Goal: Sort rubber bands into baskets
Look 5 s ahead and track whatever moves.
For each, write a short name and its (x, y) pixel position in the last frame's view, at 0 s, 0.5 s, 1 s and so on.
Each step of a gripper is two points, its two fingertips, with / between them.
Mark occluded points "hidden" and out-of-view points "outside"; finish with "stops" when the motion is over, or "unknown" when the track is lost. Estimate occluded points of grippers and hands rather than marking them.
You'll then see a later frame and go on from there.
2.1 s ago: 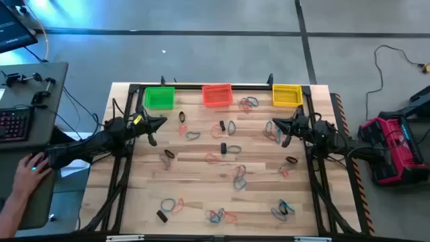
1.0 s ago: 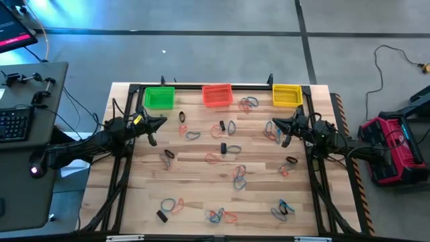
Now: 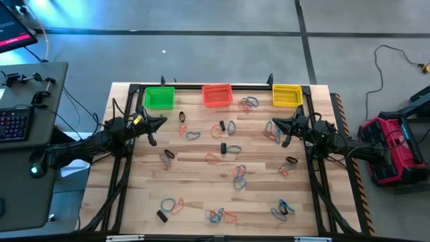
robot's right gripper: (273, 119)/(273, 119) (273, 119)/(273, 119) (275, 116)/(275, 116) (269, 118)/(269, 118) (261, 113)/(261, 113) (249, 120)/(249, 120) (235, 127)/(238, 123) (228, 126)/(231, 123) (231, 126)/(235, 123) (234, 126)/(238, 123) (235, 128)/(239, 125)

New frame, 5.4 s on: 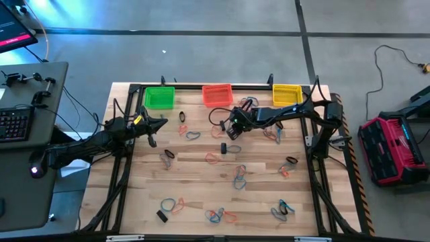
robot's right gripper: (234, 128)/(238, 125) (233, 130)/(237, 127) (234, 126)/(235, 126) (234, 125)/(234, 125) (224, 109)/(224, 109) (226, 90)/(226, 90) (230, 97)/(230, 97) (225, 98)/(225, 98) (220, 92)/(220, 92) (219, 95)/(219, 95) (219, 96)/(219, 96)

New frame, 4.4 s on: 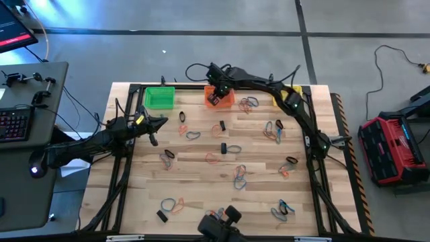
robot's right gripper: (219, 95)/(219, 95) (219, 95)/(219, 95) (219, 97)/(222, 94) (214, 89)/(214, 89) (203, 90)/(203, 90) (198, 95)/(198, 95) (192, 99)/(192, 99) (195, 100)/(195, 100) (198, 105)/(198, 105) (219, 109)/(219, 109) (227, 112)/(227, 112)

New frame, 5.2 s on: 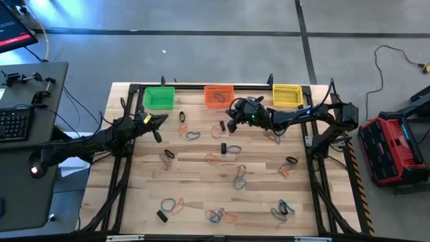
robot's right gripper: (226, 112)/(226, 112) (224, 116)/(224, 116) (224, 109)/(224, 109) (222, 102)/(222, 101) (219, 97)/(221, 95) (219, 98)/(222, 95) (215, 99)/(218, 96) (219, 98)/(223, 95) (218, 100)/(222, 97) (218, 102)/(220, 100) (217, 99)/(217, 98)

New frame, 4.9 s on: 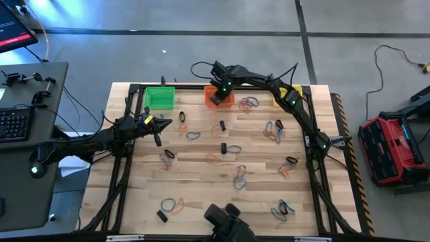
robot's right gripper: (218, 100)/(218, 100) (215, 96)/(215, 96) (218, 103)/(220, 100) (218, 102)/(218, 102) (215, 95)/(215, 95) (221, 88)/(221, 88) (231, 89)/(231, 89) (249, 93)/(249, 93) (275, 95)/(275, 95) (279, 94)/(279, 94) (280, 97)/(280, 97)

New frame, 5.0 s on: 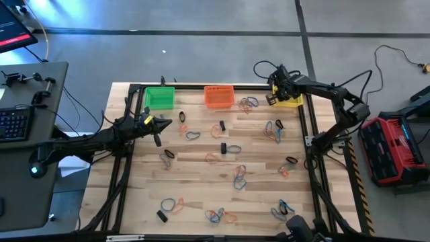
robot's left gripper: (172, 121)/(172, 121) (172, 121)/(172, 121) (172, 121)/(172, 121) (172, 121)/(172, 121) (172, 122)/(172, 122) (172, 121)/(172, 121) (172, 119)/(172, 119) (176, 119)/(176, 119) (182, 123)/(182, 123) (188, 132)/(188, 132) (188, 134)/(188, 135)
robot's right gripper: (280, 97)/(280, 97) (282, 99)/(282, 99) (280, 97)/(280, 97) (280, 94)/(280, 94) (277, 94)/(282, 93) (276, 84)/(277, 84) (254, 92)/(254, 92) (244, 105)/(244, 105) (241, 113)/(241, 113) (240, 119)/(240, 119) (239, 124)/(239, 124)

